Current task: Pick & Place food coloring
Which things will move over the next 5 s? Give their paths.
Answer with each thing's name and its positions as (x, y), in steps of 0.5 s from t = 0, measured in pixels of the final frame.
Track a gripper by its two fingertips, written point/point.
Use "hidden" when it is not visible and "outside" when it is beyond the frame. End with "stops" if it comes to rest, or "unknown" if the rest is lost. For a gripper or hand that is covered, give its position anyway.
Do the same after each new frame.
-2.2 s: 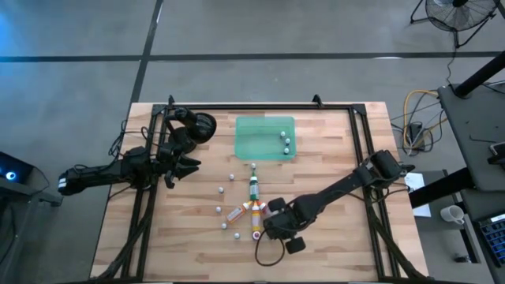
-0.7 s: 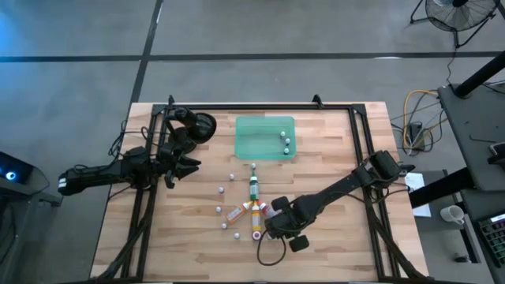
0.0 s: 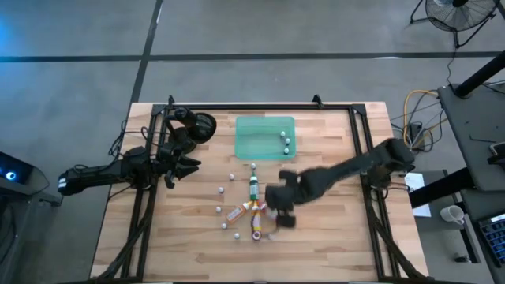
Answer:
robot's right gripper: (276, 202)/(276, 199) (274, 142)/(276, 141) (276, 137)/(278, 134) (277, 143)/(277, 140) (278, 144)/(278, 141) (280, 142)/(279, 140) (279, 143)/(279, 141) (280, 145)/(278, 140) (278, 142)/(276, 135) (267, 163)/(260, 156) (260, 173)/(255, 165)

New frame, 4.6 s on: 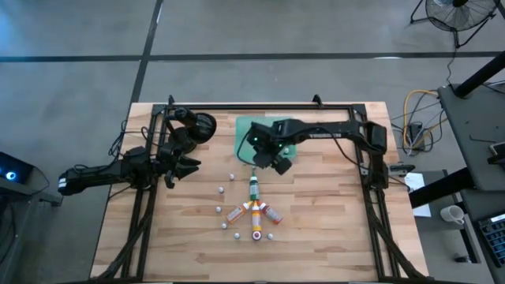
robot's right gripper: (264, 165)/(257, 158) (262, 177)/(257, 168) (281, 199)/(276, 191) (284, 208)/(281, 200) (291, 225)/(289, 216) (286, 243)/(280, 234) (278, 246)/(272, 233) (275, 243)/(269, 231) (271, 242)/(266, 231) (270, 241)/(267, 234) (269, 239)/(268, 236)

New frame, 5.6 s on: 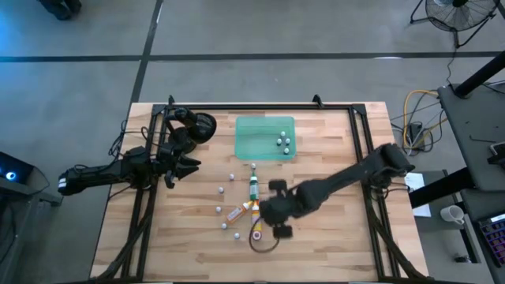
robot's right gripper: (268, 212)/(268, 209) (257, 151)/(259, 149) (261, 132)/(262, 130) (271, 131)/(272, 130) (273, 132)/(275, 130) (273, 134)/(277, 129) (265, 140)/(267, 133) (264, 189)/(259, 181) (273, 221)/(263, 215) (266, 235)/(254, 224) (263, 240)/(250, 228)

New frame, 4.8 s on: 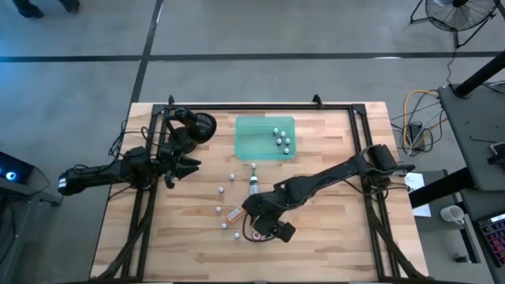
robot's right gripper: (265, 239)/(252, 227) (262, 240)/(250, 229) (261, 241)/(250, 230) (260, 242)/(249, 232) (260, 243)/(251, 233) (258, 240)/(251, 233) (256, 238)/(252, 232) (248, 208)/(247, 202) (249, 130)/(252, 125) (259, 120)/(262, 116) (264, 121)/(268, 117)

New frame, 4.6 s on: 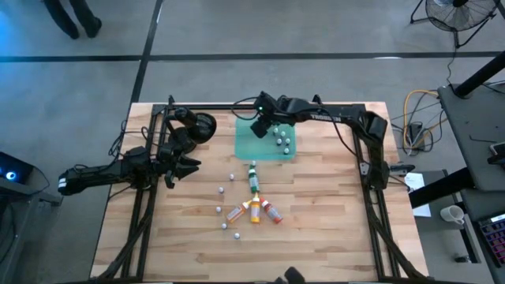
robot's right gripper: (262, 120)/(266, 116) (264, 122)/(268, 118) (262, 125)/(266, 121) (265, 126)/(271, 118) (267, 158)/(268, 148) (276, 195)/(270, 184) (254, 206)/(246, 194) (255, 216)/(246, 203) (262, 214)/(265, 201) (264, 209)/(270, 200) (265, 207)/(272, 199)

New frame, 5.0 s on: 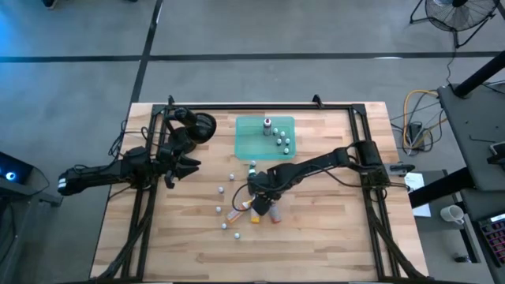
red food coloring bottle: (273, 211) (276, 210) (279, 213) (278, 214) (280, 217) hidden hidden (275, 173) (276, 173) (275, 175) hidden
robot's right gripper: (265, 207)/(272, 199) (271, 203)/(279, 197) (273, 207)/(281, 202) (271, 210)/(280, 205) (273, 210)/(277, 207) (264, 200)/(267, 197) (262, 172)/(266, 169) (273, 169)/(278, 167) (273, 169)/(278, 168) (271, 173)/(277, 170) (269, 175)/(278, 169)

